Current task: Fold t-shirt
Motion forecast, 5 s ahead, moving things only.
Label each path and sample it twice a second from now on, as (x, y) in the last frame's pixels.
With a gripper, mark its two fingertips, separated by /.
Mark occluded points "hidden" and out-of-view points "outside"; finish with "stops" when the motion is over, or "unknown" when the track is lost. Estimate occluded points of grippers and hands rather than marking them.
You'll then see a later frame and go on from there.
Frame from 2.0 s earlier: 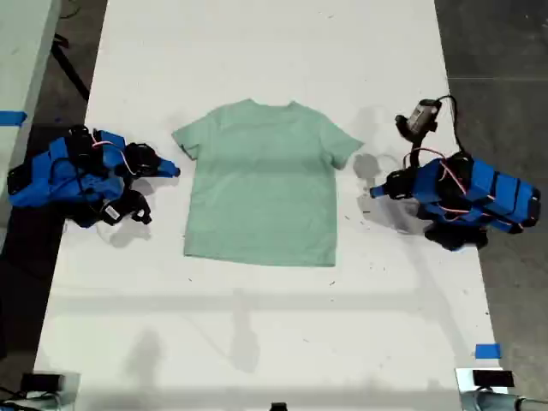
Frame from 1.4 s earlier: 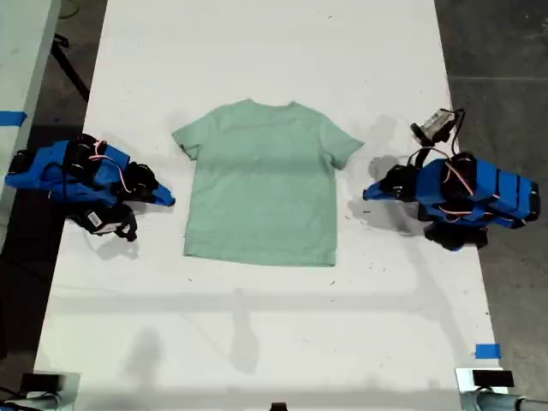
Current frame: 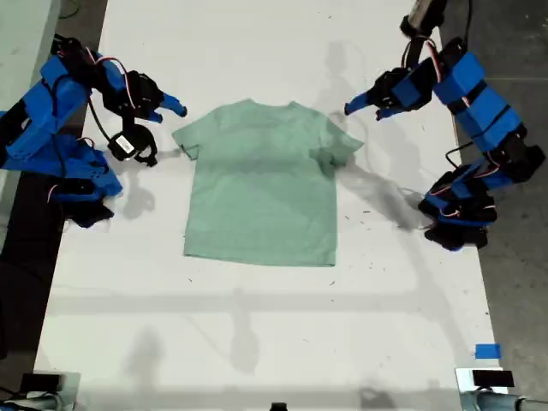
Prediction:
mint green t-shirt: (264, 182) (264, 182) (266, 182) (269, 183) (272, 183) (270, 186) (270, 186) (270, 186) (267, 184) (258, 179) (253, 175)
robot's left gripper: (165, 120)/(182, 117) (176, 118)/(194, 116) (178, 117)/(196, 114) (179, 116)/(197, 113) (179, 118)/(197, 115) (179, 121)/(197, 119) (179, 121)/(198, 118) (192, 126)/(211, 124) (200, 126)/(206, 125) (197, 105)/(198, 105) (236, 101)/(236, 101)
robot's right gripper: (378, 116)/(355, 110) (379, 135)/(357, 132) (371, 150)/(350, 148) (374, 148)/(373, 148) (342, 121)/(341, 121) (296, 140)/(295, 140) (308, 121)/(290, 119) (329, 129)/(314, 128) (345, 145)/(332, 143) (354, 150)/(341, 147) (358, 154)/(345, 151)

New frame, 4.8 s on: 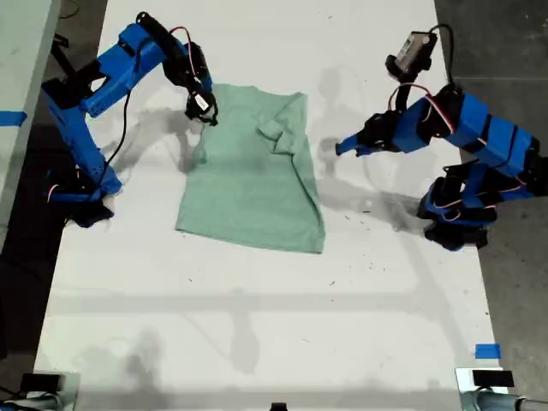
robot's left gripper: (212, 91)/(212, 91) (257, 115)/(261, 114) (258, 91)/(277, 90) (216, 165)/(233, 172) (202, 194)/(220, 203) (201, 196)/(219, 206) (201, 197)/(219, 207) (201, 197)/(219, 207) (201, 197)/(219, 207) (198, 198)/(217, 207) (179, 204)/(200, 212)
robot's right gripper: (357, 152)/(344, 148) (359, 162)/(347, 158) (359, 173)/(348, 169) (356, 203)/(337, 204) (348, 210)/(325, 213) (336, 219)/(318, 222) (325, 213)/(325, 214) (305, 197)/(304, 197) (280, 208)/(266, 209) (292, 187)/(275, 189) (302, 184)/(286, 186)

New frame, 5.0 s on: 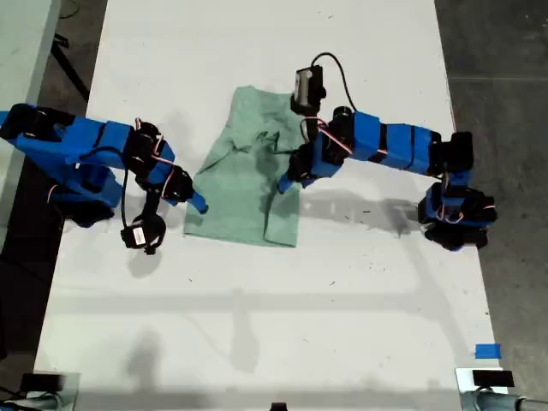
robot's left gripper: (179, 204)/(200, 212) (183, 207)/(203, 211) (186, 207)/(187, 207) (193, 201)/(194, 201) (228, 221)/(229, 221) (243, 222)/(260, 230) (225, 166)/(244, 172) (172, 185)/(175, 185) (186, 212)/(207, 217) (207, 227)/(228, 234) (220, 240)/(240, 248)
robot's right gripper: (302, 184)/(286, 186) (311, 185)/(295, 186) (312, 187)/(298, 189) (312, 187)/(299, 189) (313, 190)/(301, 192) (315, 192)/(302, 193) (317, 190)/(304, 192) (338, 194)/(333, 194) (331, 211)/(310, 214) (315, 224)/(290, 229) (309, 232)/(287, 236)

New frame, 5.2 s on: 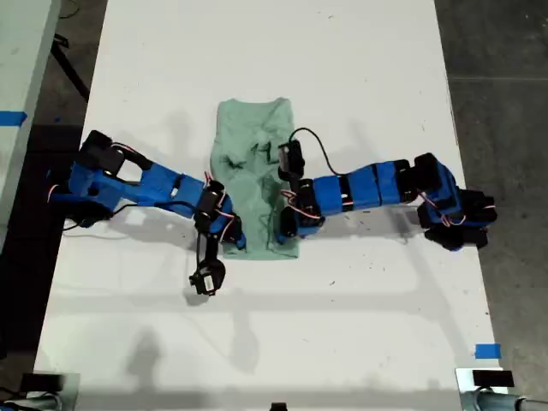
mint green t-shirt: (258, 178) (256, 187) (252, 205) (255, 177) (253, 167) (253, 158) stops
robot's left gripper: (226, 243)/(239, 248) (223, 245)/(223, 245) (220, 265)/(221, 265) (240, 191)/(240, 191) (234, 139)/(235, 139) (220, 110)/(235, 109) (192, 85)/(204, 83) (173, 151)/(173, 151) (177, 194)/(177, 194) stops
robot's right gripper: (303, 235)/(288, 238) (297, 241)/(296, 241) (290, 255)/(290, 255) (277, 193)/(277, 193) (277, 144)/(276, 144) (295, 122)/(271, 117) (321, 98)/(305, 93) (361, 160)/(361, 160) (369, 206)/(369, 206) (325, 185)/(324, 185) (261, 193)/(261, 193)

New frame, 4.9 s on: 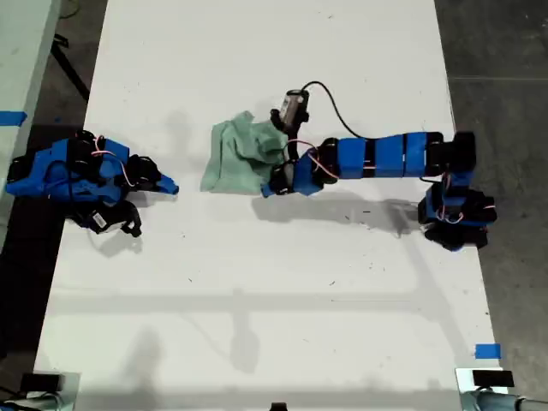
robot's right gripper: (265, 191)/(265, 191) (261, 187)/(261, 187) (267, 111)/(267, 111) (298, 59)/(298, 59) (335, 110)/(335, 110) (365, 195)/(365, 195) (359, 197)/(359, 197) (300, 210)/(300, 210) (277, 148)/(277, 148) (266, 141)/(266, 141) (263, 112)/(262, 112)

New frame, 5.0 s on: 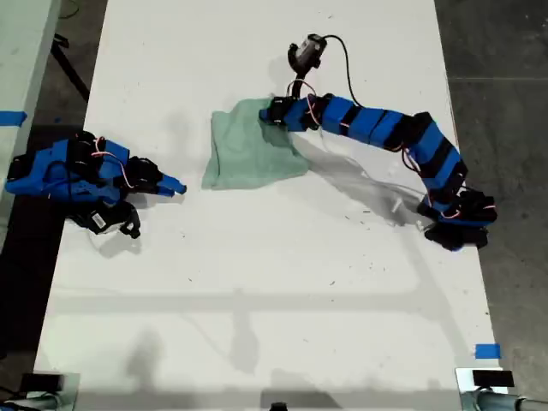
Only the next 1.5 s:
robot's right gripper: (263, 112)/(262, 112) (278, 96)/(278, 96) (340, 155)/(340, 155) (371, 207)/(371, 207)

